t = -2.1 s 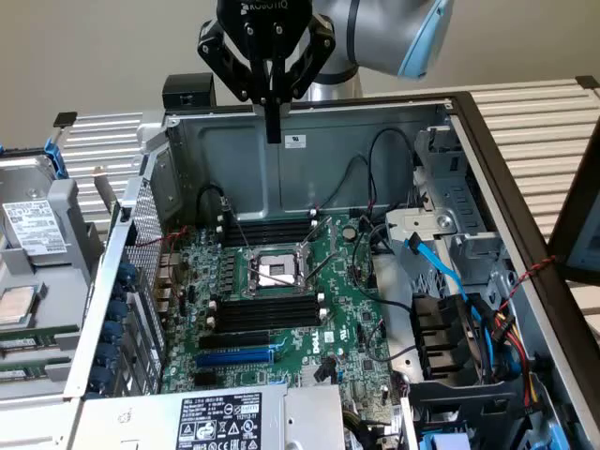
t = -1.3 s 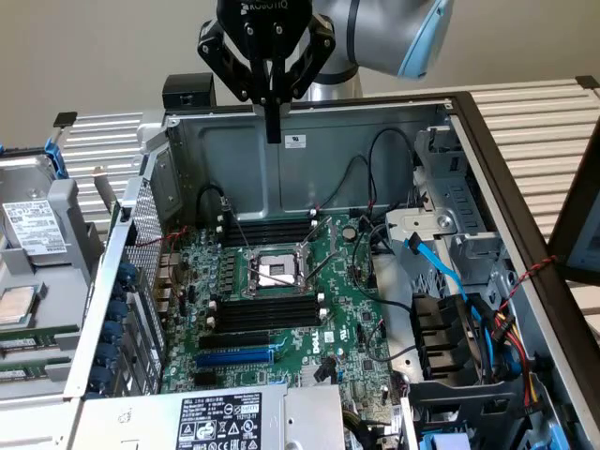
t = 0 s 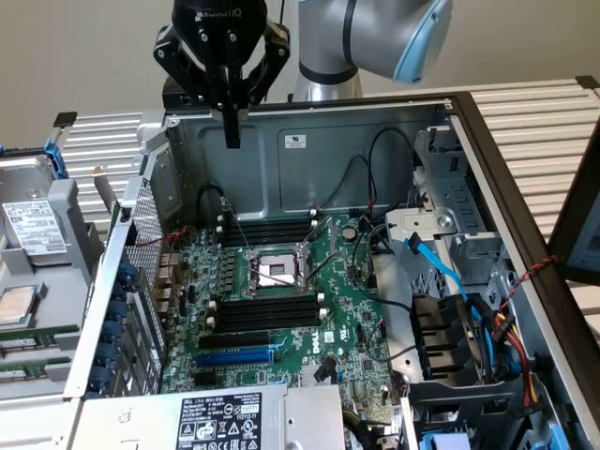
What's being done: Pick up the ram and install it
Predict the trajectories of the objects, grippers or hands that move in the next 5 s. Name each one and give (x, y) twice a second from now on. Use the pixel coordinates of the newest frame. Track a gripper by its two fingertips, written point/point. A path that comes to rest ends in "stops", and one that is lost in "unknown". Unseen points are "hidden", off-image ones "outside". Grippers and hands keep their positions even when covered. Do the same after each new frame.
black two-finger gripper: (230, 147)/(237, 147) (210, 157)/(218, 157) (191, 165)/(198, 165) (171, 172)/(179, 171) (152, 176)/(159, 175) (132, 181)/(138, 180) (112, 186)/(119, 185) (93, 189)/(99, 188) (71, 192)/(78, 191) (48, 195)/(54, 194) (27, 198)/(34, 197)

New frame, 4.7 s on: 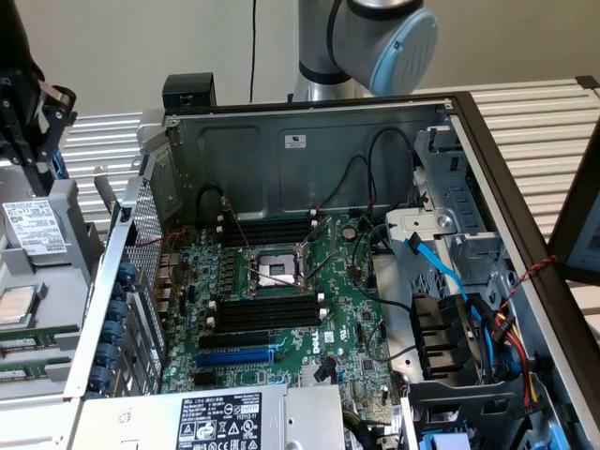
black two-finger gripper: (39, 196)/(46, 195) (19, 200)/(25, 199) (7, 206)/(11, 204) (0, 209)/(2, 207) outside outside outside outside outside outside outside

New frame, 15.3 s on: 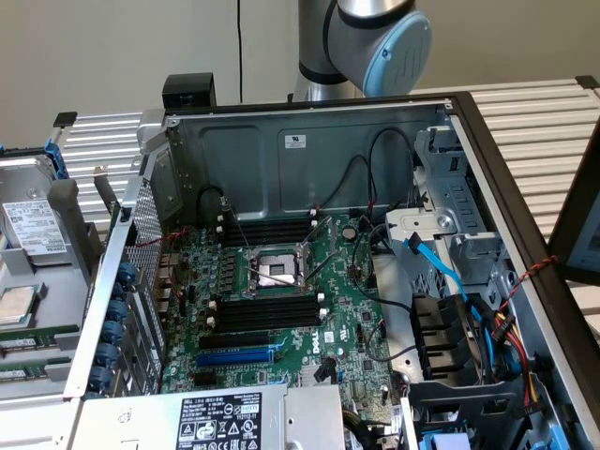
black two-finger gripper: outside outside (1, 260)/(4, 252) (4, 268)/(9, 260) (5, 274)/(10, 265) (6, 279)/(11, 269) (6, 284)/(12, 274) (6, 285)/(12, 274) (4, 284)/(11, 273) (2, 287)/(8, 277) (1, 298)/(6, 287)

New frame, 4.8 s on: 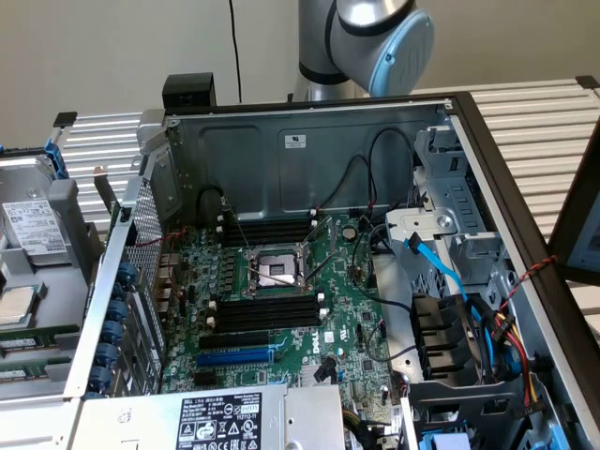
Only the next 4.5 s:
black two-finger gripper: (0, 292)/(4, 282) (3, 306)/(8, 294) (7, 316)/(12, 304) (11, 324)/(16, 313) (11, 338)/(18, 323) (12, 351)/(22, 334) (18, 362)/(28, 342) (21, 369)/(31, 348) (23, 372)/(33, 352) (25, 374)/(34, 355)

